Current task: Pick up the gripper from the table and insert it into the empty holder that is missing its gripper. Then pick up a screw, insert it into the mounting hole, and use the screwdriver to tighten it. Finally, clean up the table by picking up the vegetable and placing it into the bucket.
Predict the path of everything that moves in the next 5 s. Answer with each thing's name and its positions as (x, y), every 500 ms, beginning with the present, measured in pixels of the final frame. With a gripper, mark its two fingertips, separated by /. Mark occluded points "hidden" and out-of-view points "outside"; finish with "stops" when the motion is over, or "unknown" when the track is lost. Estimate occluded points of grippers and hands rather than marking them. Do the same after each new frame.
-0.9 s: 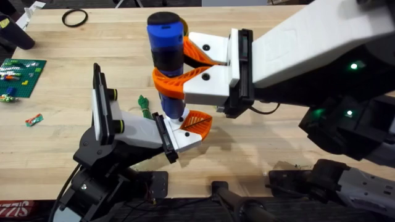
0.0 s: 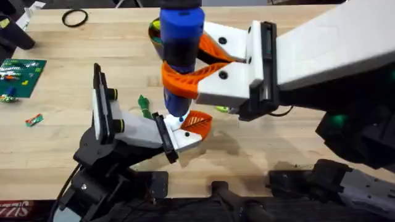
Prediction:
blue electric screwdriver: (180, 54) (181, 57) (181, 57) (181, 57) (178, 57) (178, 57) (179, 57) (181, 58) (183, 58) (181, 61) (176, 63)

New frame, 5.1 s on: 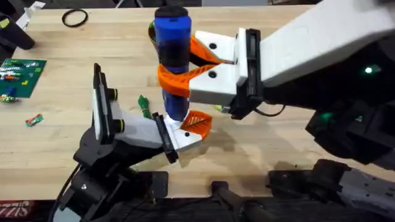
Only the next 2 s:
blue electric screwdriver: (175, 64) (176, 64) (177, 64) (178, 60) (181, 44)
right gripper: (159, 66)/(167, 46) (161, 66)/(168, 46) (162, 65)/(170, 46) (162, 63)/(171, 43) (164, 50)/(177, 28)

